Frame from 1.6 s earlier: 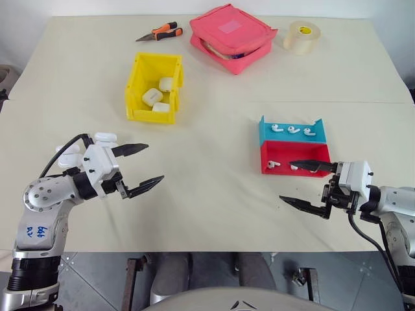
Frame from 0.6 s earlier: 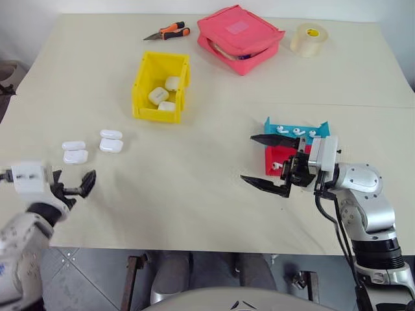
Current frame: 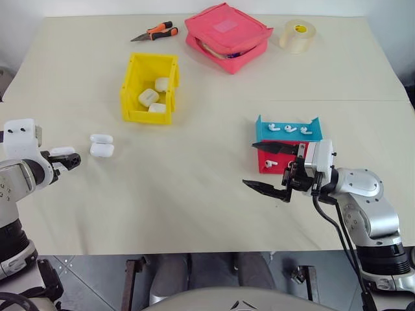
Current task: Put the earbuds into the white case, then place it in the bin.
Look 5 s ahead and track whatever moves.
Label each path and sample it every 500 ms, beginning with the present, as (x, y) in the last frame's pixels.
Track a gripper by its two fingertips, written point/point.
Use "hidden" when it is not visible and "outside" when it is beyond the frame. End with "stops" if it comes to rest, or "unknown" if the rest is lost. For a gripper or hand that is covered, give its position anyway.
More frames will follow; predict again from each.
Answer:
white earbud charging case: (64, 159) (65, 158) (67, 157) (66, 164) (68, 163) (69, 163) (79, 161) (103, 157) stops
left gripper: (64, 158)/(80, 157) (65, 159)/(82, 157) (67, 159)/(84, 157) (62, 165)/(84, 167) (63, 168)/(87, 171) (64, 167)/(88, 170) (77, 161)/(98, 167) (108, 146)/(126, 159) (121, 158)/(140, 173) (87, 161)/(117, 168) (95, 161)/(121, 164)
right gripper: (252, 144)/(243, 180) (253, 142)/(242, 178) (254, 140)/(241, 175) (253, 141)/(241, 176) (253, 140)/(241, 175) (253, 139)/(240, 174) (257, 137)/(243, 171) (266, 133)/(252, 168) (274, 138)/(258, 171) (270, 135)/(256, 169) (265, 136)/(251, 169)

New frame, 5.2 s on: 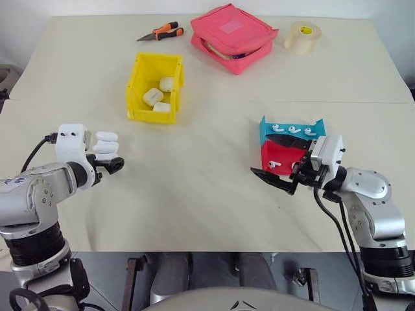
white earbud charging case: (106, 155) (103, 154) (126, 136) (196, 133) (226, 149) (243, 170) (248, 175) stops
left gripper: (98, 157)/(123, 161) (97, 157)/(118, 160) (119, 136)/(140, 147) (189, 129)/(209, 150) (220, 140)/(236, 168) (239, 154)/(249, 190) (244, 159)/(253, 196) stops
right gripper: (265, 136)/(250, 168) (266, 134)/(250, 167) (277, 135)/(260, 168) (311, 146)/(289, 178) (320, 151)/(303, 183) (321, 154)/(312, 187) (311, 153)/(305, 182) (306, 154)/(301, 177) (302, 155)/(300, 172) (301, 154)/(300, 170) (300, 155)/(300, 168)

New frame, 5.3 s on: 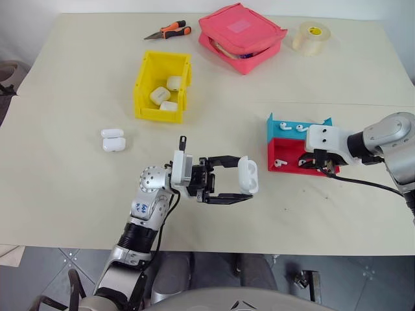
white earbud charging case: (248, 176) (251, 172) (255, 167) (253, 163) (254, 162) (254, 155) (248, 148) (243, 155) (245, 160) (247, 166) (248, 167)
white earbud: (304, 163) (300, 151) (294, 135) (261, 148) (264, 150) (293, 185) (328, 228) stops
left gripper: (244, 159)/(254, 196) (247, 157)/(257, 193) (252, 153)/(261, 189) (250, 151)/(258, 185) (251, 151)/(259, 184) (250, 144)/(259, 177) (244, 137)/(255, 170) (238, 143)/(250, 175) (240, 148)/(253, 181) (242, 153)/(255, 187) (243, 155)/(256, 188)
right gripper: (300, 157)/(299, 167) (298, 145)/(293, 154) (296, 128)/(287, 138) (263, 139)/(254, 150) (264, 137)/(254, 149) (274, 131)/(256, 155) (317, 145)/(292, 179) (364, 166)/(341, 197) (347, 160)/(332, 191) (330, 155)/(323, 185) (323, 155)/(321, 177)

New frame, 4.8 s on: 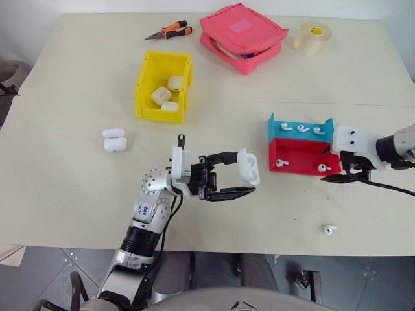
white earbud charging case: (248, 168) (247, 167) (247, 165) (247, 163) (244, 161) (246, 155) (247, 146) (249, 150) (249, 153) (248, 149) (244, 151)
white earbud: (324, 168) (327, 168) (328, 168) (318, 152) (302, 130) (276, 131) (255, 133) (256, 134) (254, 139) (252, 141) (247, 142)
left gripper: (243, 155)/(256, 189) (242, 154)/(255, 187) (242, 153)/(255, 185) (242, 151)/(255, 184) (240, 149)/(251, 182) (241, 144)/(252, 176) (243, 137)/(254, 169) (245, 141)/(255, 172) (245, 143)/(255, 175) (244, 139)/(254, 171) (239, 140)/(250, 172)
right gripper: (323, 152)/(320, 179) (322, 159)/(322, 174) (325, 159)/(326, 172) (317, 145)/(315, 157) (302, 123)/(296, 134) (276, 124)/(269, 135) (256, 125)/(248, 135) (256, 128)/(249, 137) (257, 132)/(250, 146) (269, 130)/(257, 164) (291, 123)/(278, 155)

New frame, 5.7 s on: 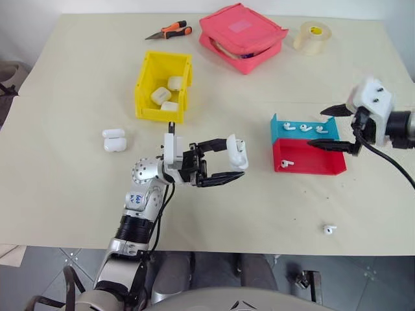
red and blue tray: (307, 146) (302, 141) (302, 137) (302, 137) (302, 144) (302, 162) (303, 172) stops
white earbud: (305, 128) (302, 123) (304, 120) (304, 120) (302, 126) (300, 143) (299, 151) stops
right gripper: (320, 113)/(307, 143) (305, 109)/(299, 137) (301, 114)/(297, 140) (296, 126)/(292, 152) (297, 134)/(291, 164) (295, 152)/(293, 183) (296, 153)/(297, 183) (304, 129)/(302, 158) (294, 136)/(298, 161) (292, 142)/(295, 156) (293, 144)/(295, 156)

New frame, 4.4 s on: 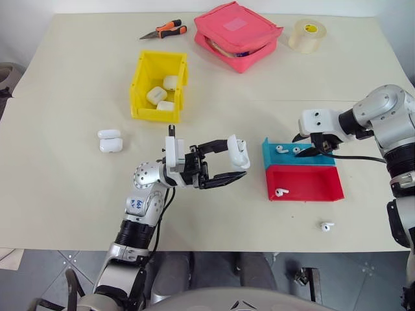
white earbud charging case: (239, 153) (239, 153) (239, 153) (246, 150) (253, 143) (254, 139) (252, 138) (232, 150) (238, 152) (233, 148) (200, 137)
white earbud: (241, 144) (241, 144) (241, 144) (250, 141) (257, 135) (259, 130) (257, 130) (237, 143) hidden hidden hidden
white earbud: (299, 151) (298, 150) (298, 150) (312, 122) (271, 124) (267, 134) (262, 141) (238, 156) hidden hidden hidden
left gripper: (233, 143)/(246, 172) (233, 143)/(246, 172) (233, 143)/(246, 172) (241, 139)/(254, 170) (248, 133)/(260, 163) (250, 130)/(262, 159) (248, 130)/(260, 159) (229, 140)/(236, 168) (235, 140)/(241, 169) (228, 136)/(237, 164) (194, 129)/(209, 151)
right gripper: (292, 142)/(294, 156) (293, 144)/(295, 156) (293, 146)/(294, 154) (309, 117)/(305, 128) (271, 119)/(265, 128) (268, 130)/(261, 137) (263, 137)/(258, 145) (275, 144)/(268, 158) (248, 151)/(246, 158) (263, 153)/(261, 158) (290, 149)/(281, 162)

